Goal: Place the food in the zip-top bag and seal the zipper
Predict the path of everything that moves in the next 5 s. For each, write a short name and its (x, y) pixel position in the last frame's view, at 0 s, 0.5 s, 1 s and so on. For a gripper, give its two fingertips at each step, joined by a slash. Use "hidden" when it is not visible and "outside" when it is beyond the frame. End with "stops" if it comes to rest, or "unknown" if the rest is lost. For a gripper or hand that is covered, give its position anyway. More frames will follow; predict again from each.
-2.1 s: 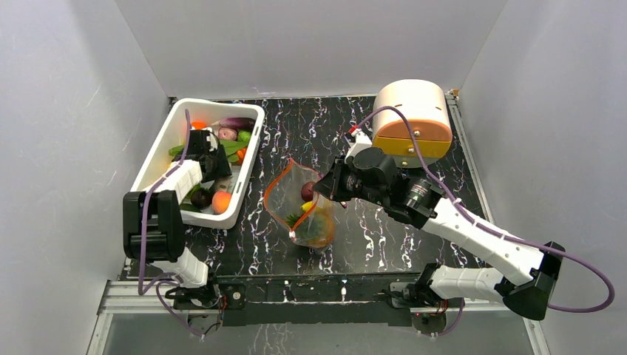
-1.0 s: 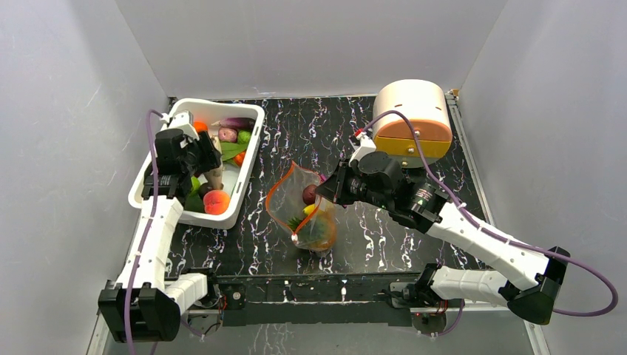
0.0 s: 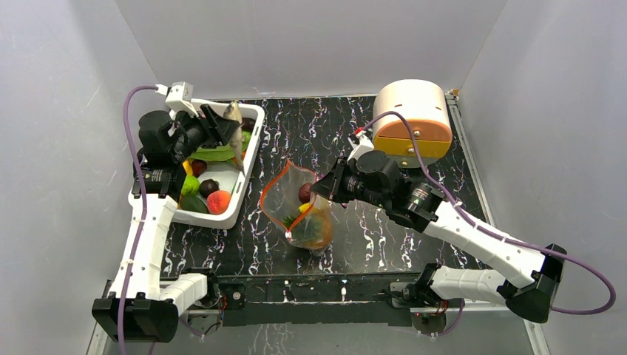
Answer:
clear zip-top bag with orange zipper: (298, 205) (296, 206) (294, 206) (294, 206) (299, 208) (302, 210) (303, 210) (304, 210) (306, 210) (310, 208) (312, 204)
gray toy fish: (234, 132) (259, 120) (273, 139) (286, 163) (297, 184) (298, 190) (297, 190) (297, 190) (298, 189) (301, 185) (303, 179)
robot's left gripper: (227, 122)/(237, 122) (252, 110)/(258, 113) (269, 124)/(272, 130) (284, 152)/(286, 158) (297, 173)/(300, 180) (298, 178)/(301, 186) (295, 184)/(300, 191) (288, 180)/(296, 189) (272, 182)/(282, 193) (290, 186)/(290, 186) (291, 177)/(291, 177)
robot's right gripper: (312, 187)/(312, 187) (310, 186)/(310, 186) (309, 183)/(309, 183) (308, 183)/(308, 183) (309, 183)/(309, 183) (311, 185)/(311, 185) (311, 185)/(311, 185) (314, 186)/(314, 186) (314, 185)/(314, 185) (318, 185)/(318, 185) (321, 178)/(321, 178)

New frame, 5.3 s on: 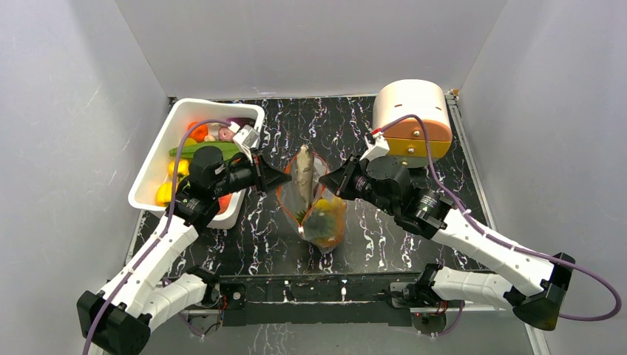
gray toy fish: (305, 175) (309, 173) (313, 172) (313, 174) (313, 185) (317, 190) (318, 191) (320, 193) stops
robot's left gripper: (292, 177)/(292, 177) (282, 176)/(288, 180) (288, 163)/(295, 175) (304, 158)/(310, 169) (316, 162)/(320, 170) (318, 164)/(322, 175) (284, 145)/(301, 159) (241, 143)/(261, 147) (196, 158)/(214, 157) (193, 164)/(205, 163) (194, 165)/(208, 163)

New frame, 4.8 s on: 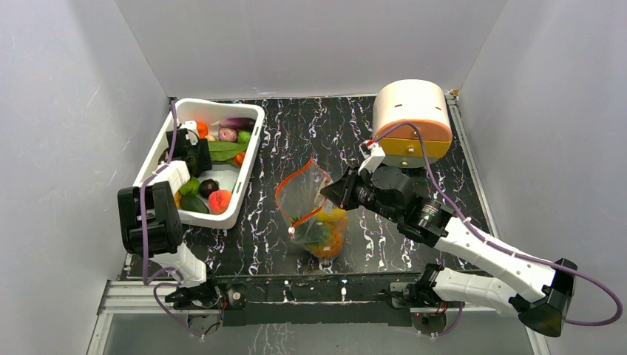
dark red plum: hidden hidden hidden hidden (225, 168) (249, 167) (277, 168) (296, 179) (304, 188) (302, 209) (301, 208)
robot's left gripper: (194, 164)/(208, 163) (199, 162)/(212, 160) (204, 165)/(213, 163) (207, 164)/(216, 162) (222, 163)/(231, 163) (254, 166)/(262, 168) (279, 160)/(283, 162) (300, 175)/(304, 177) (303, 180)/(309, 183) (298, 175)/(307, 180) (274, 167)/(293, 170)

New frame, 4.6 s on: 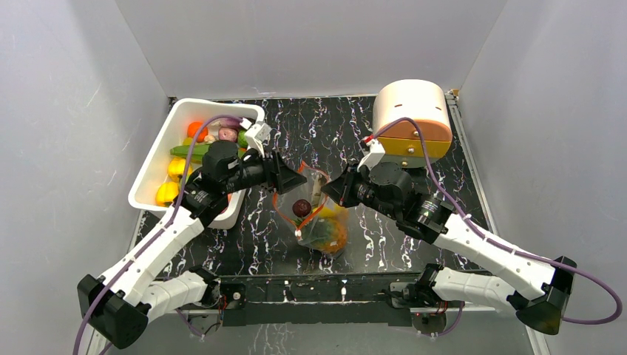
gray toy fish: (318, 193) (318, 194) (317, 194) (316, 194) (315, 194) (315, 194) (314, 193) (314, 194) (316, 196) (309, 201) (307, 201)
dark red plum: (302, 208) (301, 209) (300, 209) (299, 210) (299, 210) (299, 210) (299, 210) (297, 210) (300, 211) (294, 218) (294, 218)
bumpy light green fruit: (189, 185) hidden hidden hidden (189, 185) (189, 185) (189, 185) (191, 185) (194, 181) (199, 171) (226, 161)
robot's left gripper: (297, 175)/(307, 179) (274, 167)/(293, 170) (249, 165)/(277, 166) (204, 159)/(232, 153) (182, 173)/(203, 165) (185, 187)/(202, 179) (183, 186)/(199, 178) (185, 186)/(199, 179) (186, 181)/(201, 174) (191, 169)/(207, 163) (224, 159)/(238, 158)

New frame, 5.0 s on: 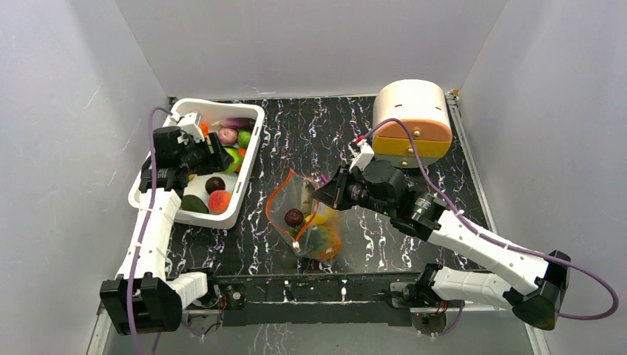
gray toy fish: (308, 201) (309, 198) (308, 197) (309, 196) (310, 195) (311, 194) (313, 194) (316, 195) stops
bumpy light green fruit: (229, 160) (258, 157) (275, 158) (283, 179) (290, 188) (296, 195) (299, 200) (299, 205) stops
robot's left gripper: (218, 161)/(232, 159) (250, 155)/(261, 157) (269, 154)/(276, 159) (278, 177)/(282, 182) (283, 185)/(287, 189) (285, 182)/(292, 186) (270, 160)/(287, 167) (238, 153)/(265, 155) (216, 155)/(239, 154) (201, 170)/(221, 166) (203, 182)/(223, 178)
robot's right gripper: (313, 194)/(313, 194) (313, 189)/(313, 189) (312, 187)/(312, 187) (312, 185)/(312, 185) (311, 184)/(311, 184) (310, 185)/(310, 185) (313, 184)/(313, 184) (317, 186)/(317, 186) (320, 187)/(320, 187) (323, 187)/(323, 187) (325, 188)/(325, 188)

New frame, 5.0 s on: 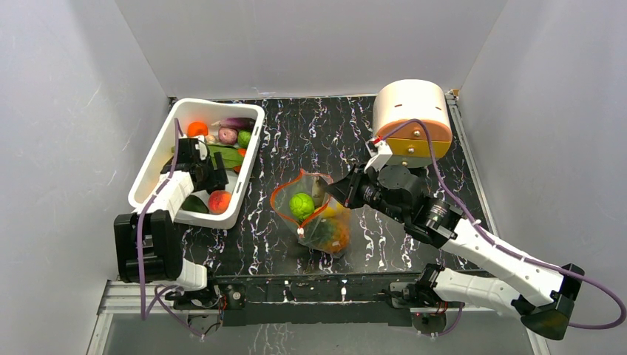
clear zip-top bag with orange zipper: (313, 213) (318, 213) (316, 212) (316, 214) (312, 216) (311, 216) (311, 213) (311, 212) (310, 210) (309, 208) (303, 206)
bumpy light green fruit: (302, 206) (307, 205) (303, 205) (304, 208) (301, 211) (299, 211) (298, 207) (297, 205) (297, 203) (297, 201) (290, 201)
dark purple mangosteen: (215, 186) (215, 186) (216, 184) (218, 178) (222, 166) (239, 162) (269, 168) (280, 182) (290, 192) (297, 197) (313, 211)
robot's left gripper: (206, 187)/(226, 182) (208, 190)/(227, 186) (212, 189)/(227, 185) (209, 181)/(224, 178) (211, 168)/(226, 166) (234, 161)/(246, 162) (267, 174)/(273, 179) (277, 187)/(281, 193) (287, 195)/(291, 201) (287, 191)/(295, 201) (277, 179)/(285, 189)
robot's right gripper: (327, 187)/(327, 187) (328, 186)/(328, 186) (328, 186)/(328, 186) (326, 189)/(326, 189) (320, 192)/(320, 192) (315, 187)/(315, 187) (313, 183)/(313, 183) (312, 181)/(312, 181) (311, 180)/(311, 180) (309, 179)/(309, 179) (315, 174)/(315, 174)

